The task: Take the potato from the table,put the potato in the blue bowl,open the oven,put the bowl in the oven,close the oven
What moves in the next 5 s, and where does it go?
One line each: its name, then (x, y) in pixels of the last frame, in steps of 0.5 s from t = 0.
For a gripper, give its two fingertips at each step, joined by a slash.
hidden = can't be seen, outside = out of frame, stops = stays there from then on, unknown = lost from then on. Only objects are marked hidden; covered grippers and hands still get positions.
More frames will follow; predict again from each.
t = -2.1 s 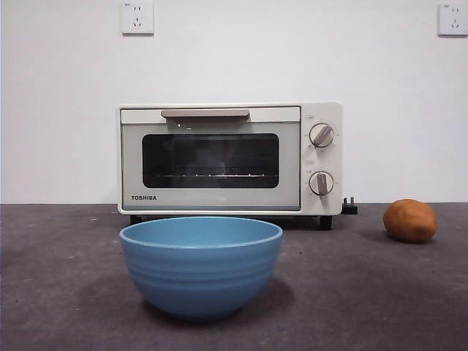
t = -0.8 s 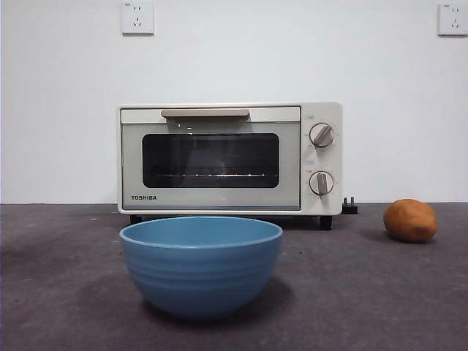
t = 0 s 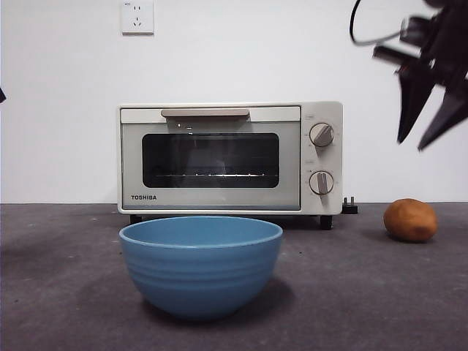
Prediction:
brown potato: (410, 221) (410, 221) (410, 221) (412, 221) (423, 214) (401, 169) (322, 86) (231, 87) (196, 196) (195, 228) (204, 253)
left gripper: (5, 98)/(1, 102) (6, 102)/(2, 106) (7, 103)/(2, 107) (9, 104)/(3, 109) (11, 103)/(4, 109) (11, 104)/(4, 109) (11, 104)/(4, 109) (10, 104)/(3, 110) outside (9, 98)/(4, 103) (38, 76)/(34, 80)
right gripper: (399, 143)/(420, 150) (385, 173)/(452, 183) (379, 207)/(447, 216) (385, 217)/(445, 223) (399, 216)/(450, 216) (376, 171)/(433, 166) (297, 86)/(365, 78) (202, 87)/(279, 85) (165, 203)/(239, 194) (155, 228)/(236, 219) outside

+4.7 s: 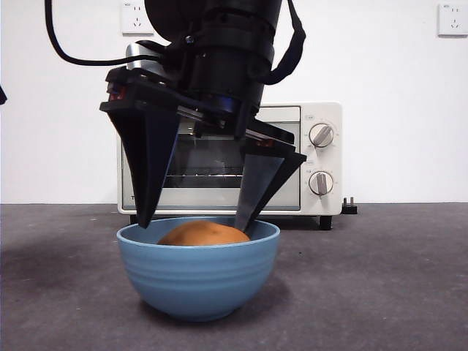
oven door with glass window: (211, 158) (211, 158) (211, 158) (211, 158) (210, 158) (209, 158) (206, 164) (196, 198) (195, 209) (195, 216) (195, 216)
left gripper: (6, 99)/(2, 103) (67, 55)/(63, 59) (148, 56)/(144, 61) (188, 89)/(184, 93) (190, 104)/(186, 108) (188, 108)/(184, 111) (182, 124)/(177, 128) (153, 206)/(148, 210) (153, 212)/(147, 216) (137, 175)/(131, 179) (94, 69)/(85, 74)

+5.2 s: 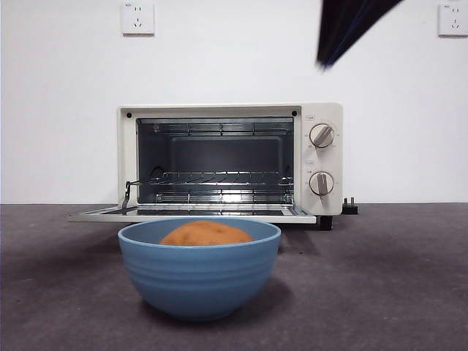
brown potato: (204, 253) (204, 253) (205, 253) (221, 244) (199, 149) (227, 134) (234, 139) (251, 141) (254, 143) hidden hidden
blue bowl: (198, 267) (198, 267) (199, 267) (216, 257) (196, 156) (224, 140) (232, 144) (249, 147) (250, 152) (244, 158) (243, 160)
right gripper: (319, 63)/(325, 68) (250, 183)/(284, 194) (249, 231)/(308, 238) (278, 247)/(289, 251) (245, 161)/(248, 170) (258, 149)/(261, 155) (261, 150)/(263, 154) (279, 151)/(275, 155) (277, 151)/(280, 157) (266, 149)/(282, 161) (256, 116)/(279, 128)

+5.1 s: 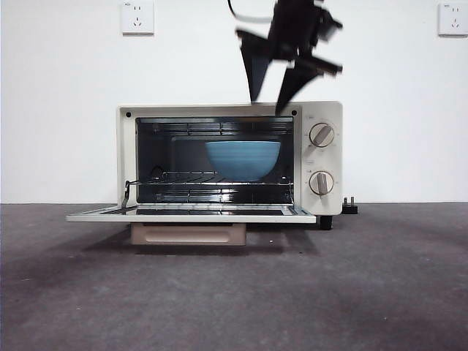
blue bowl: (243, 160) (243, 160) (243, 160) (243, 160) (243, 160) (243, 160) (243, 160) (243, 159) (244, 154) (244, 150) (244, 149)
oven door with glass window: (195, 216) (195, 216) (195, 216) (195, 216) (195, 216) (195, 216) (195, 216) (195, 214) (196, 201) (200, 177) (206, 159)
left gripper: outside outside (42, 104)/(34, 109) (38, 174)/(32, 179) (46, 220)/(41, 225) (58, 230)/(54, 234) (73, 231)/(68, 235) (81, 237)/(77, 241) (92, 218)/(89, 221) (108, 174)/(105, 177) (132, 119)/(130, 122)
right gripper: (253, 103)/(277, 115) (265, 2)/(295, 14) outside outside outside outside outside outside outside outside outside

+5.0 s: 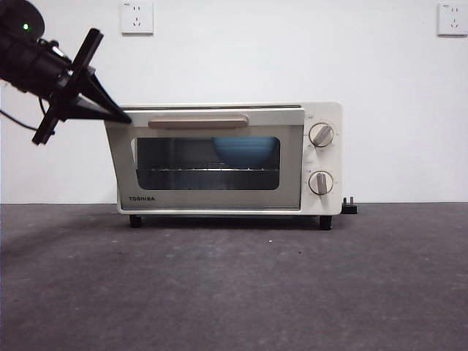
left gripper: (132, 120)/(129, 123) (136, 108)/(134, 111) (112, 90)/(108, 94) outside outside outside outside outside outside outside outside
right gripper: outside outside outside outside outside outside (444, 39)/(449, 42) (388, 49)/(392, 52) (388, 48)/(391, 50) (388, 48)/(391, 50) (407, 25)/(410, 28)

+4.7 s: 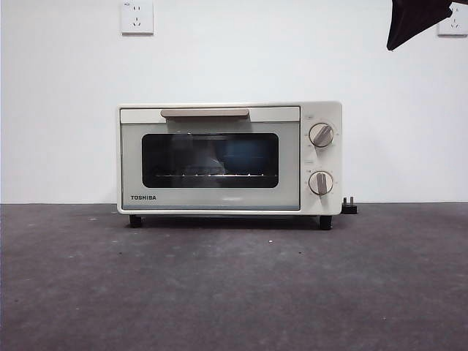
right gripper: (388, 48)/(391, 50) (415, 16)/(418, 19) outside outside outside outside outside outside outside outside outside

